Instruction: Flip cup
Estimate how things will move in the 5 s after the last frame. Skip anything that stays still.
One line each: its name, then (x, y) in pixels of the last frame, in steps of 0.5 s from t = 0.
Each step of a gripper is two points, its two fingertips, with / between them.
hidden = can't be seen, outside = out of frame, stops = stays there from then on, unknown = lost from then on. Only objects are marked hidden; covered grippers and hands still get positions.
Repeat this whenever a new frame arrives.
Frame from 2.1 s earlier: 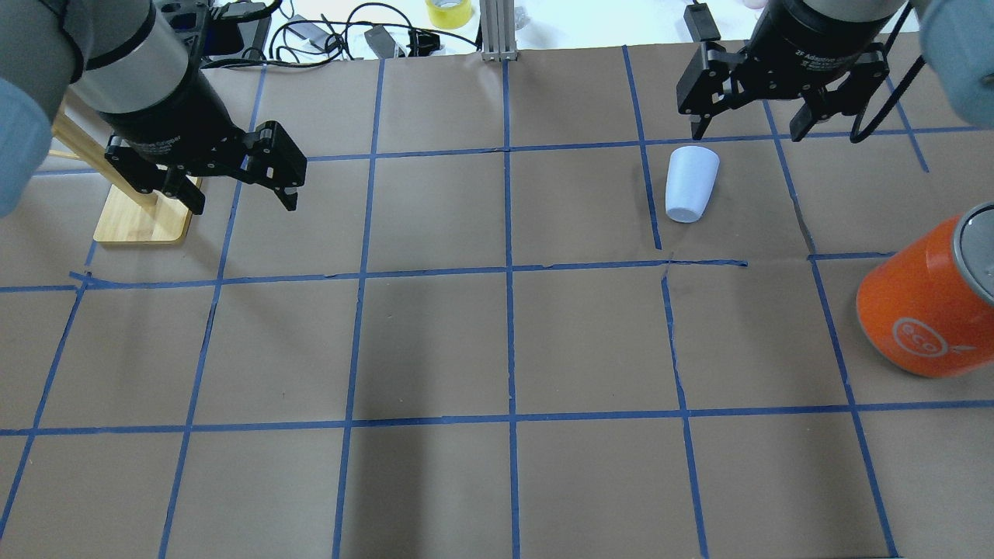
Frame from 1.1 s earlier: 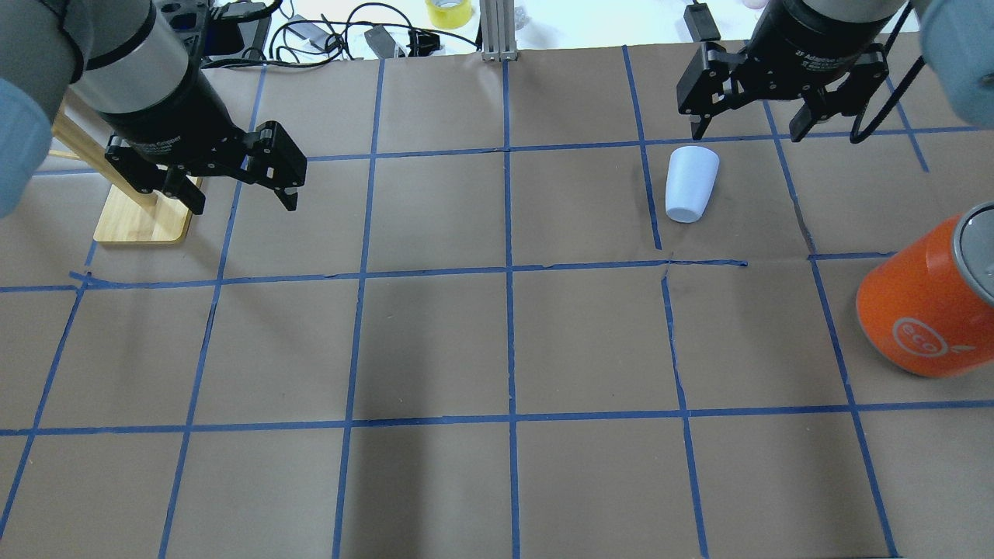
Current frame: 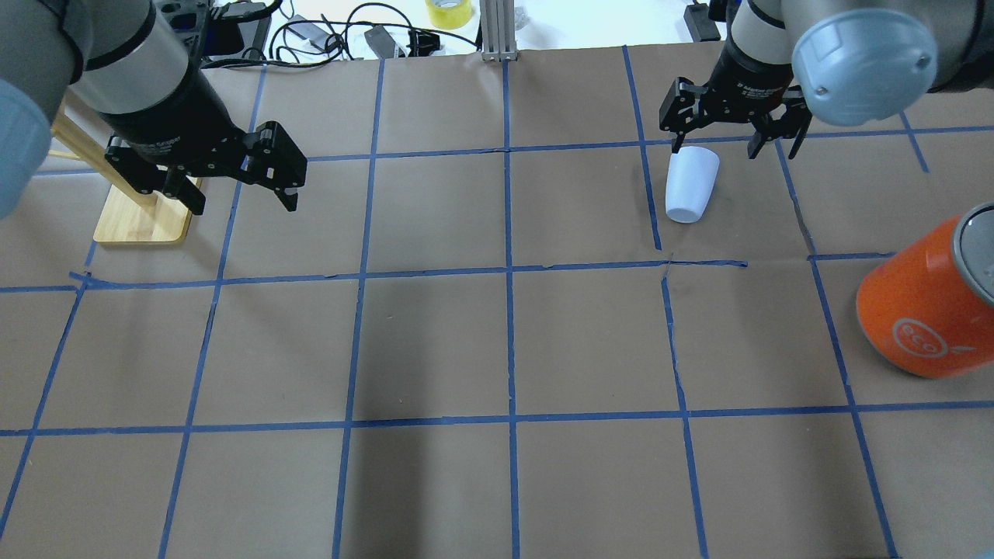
pale blue cup: (691, 183) (691, 183) (691, 183) (691, 183) (685, 181) (636, 182) (552, 203) (523, 207) (493, 217) (475, 233) (469, 243)
robot's right gripper: (680, 146)/(750, 151) (683, 160)/(741, 169) (672, 167)/(725, 179) (670, 176)/(715, 188) (666, 174)/(709, 185) (613, 179)/(658, 176) (528, 210)/(568, 189) (514, 220)/(539, 184) (494, 236)/(498, 193) (476, 254)/(469, 212) (473, 263)/(466, 224)

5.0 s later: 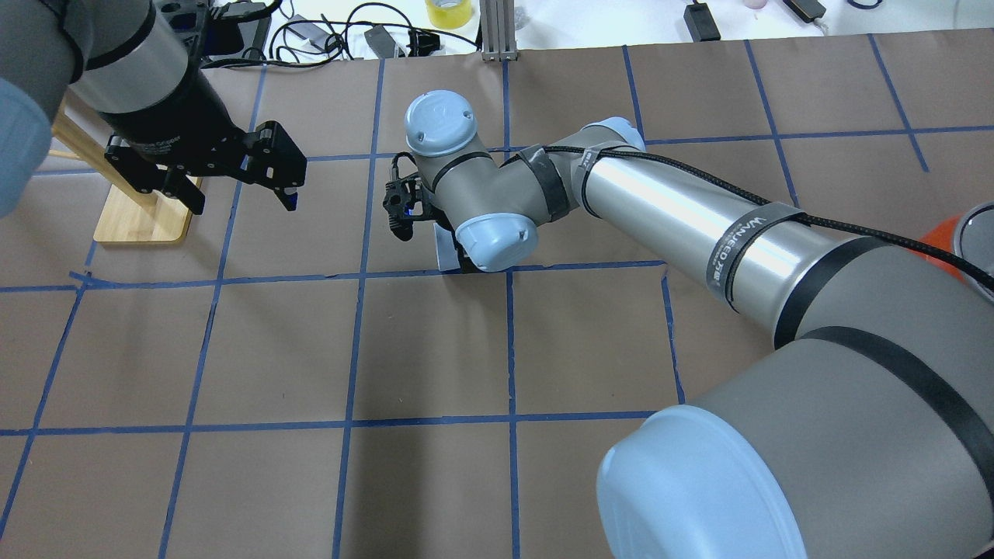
robot's left gripper: (206, 208)/(290, 203) (206, 207)/(290, 203) (205, 203)/(289, 198) (227, 185)/(307, 179) (275, 177)/(334, 156) (325, 192)/(366, 171) (372, 223)/(402, 199) (391, 238)/(416, 213) (412, 242)/(435, 215) (437, 248)/(463, 216) (447, 247)/(467, 219)
robot's right gripper: (473, 264)/(467, 224) (482, 259)/(474, 211) (561, 198)/(560, 143) (690, 149)/(712, 89) (693, 148)/(765, 117) (678, 126)/(765, 121) (685, 122)/(773, 117) (696, 126)/(789, 120) (722, 135)/(825, 128) (724, 127)/(827, 119) (715, 135)/(814, 127)

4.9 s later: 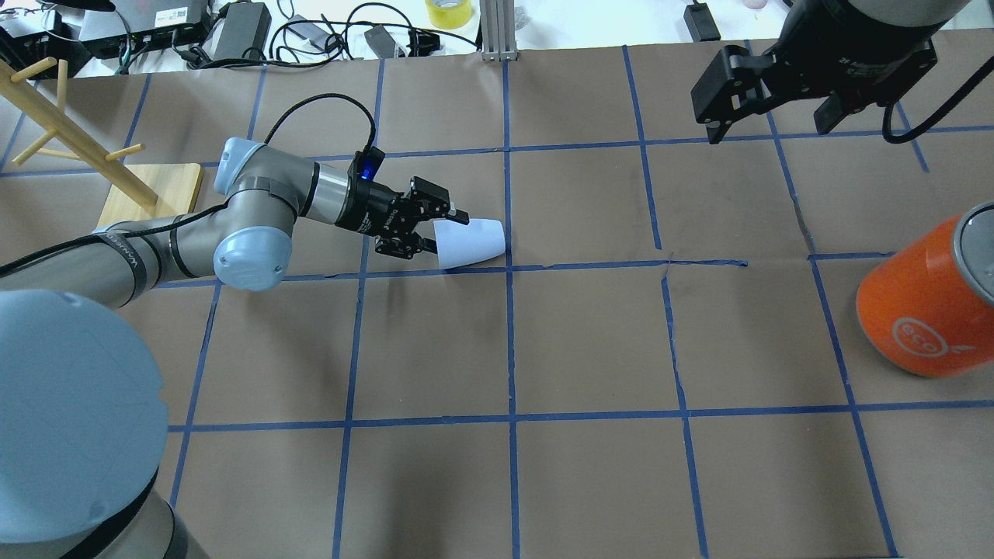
pale blue cup: (469, 244) (469, 242) (464, 239) (429, 210) (372, 192) (302, 199) (312, 210) (310, 201) (305, 191) stops
robot's left gripper: (444, 249)/(467, 217) (455, 239)/(465, 225) (459, 229)/(462, 224) (448, 177)/(449, 175) (383, 177)/(385, 175) (319, 190)/(322, 189) (326, 205)/(329, 205) (338, 203)/(341, 203) (319, 188)/(322, 189) (311, 190)/(314, 190) (315, 196)/(320, 197)
robot's right gripper: (715, 134)/(814, 125) (718, 137)/(818, 129) (713, 149)/(811, 141) (717, 154)/(818, 145) (717, 164)/(817, 156) (723, 165)/(825, 156) (716, 182)/(815, 174) (699, 130)/(789, 123) (694, 118)/(781, 111) (689, 123)/(776, 117) (687, 91)/(773, 85)

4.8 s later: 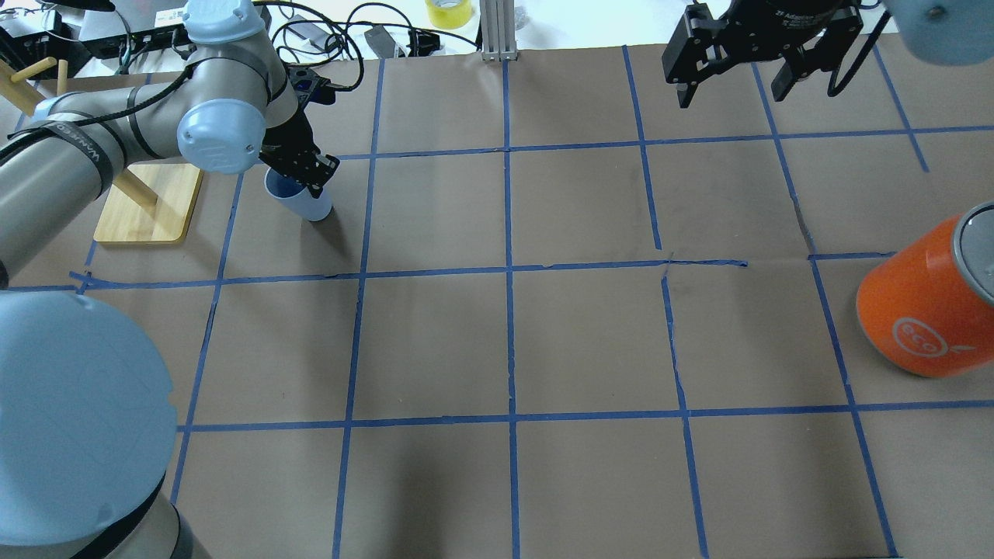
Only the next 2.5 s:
robot's left gripper: (314, 193)/(317, 194) (309, 198)/(333, 204) (299, 174)/(350, 188) (230, 152)/(300, 164) (179, 170)/(266, 169) (191, 163)/(275, 162)

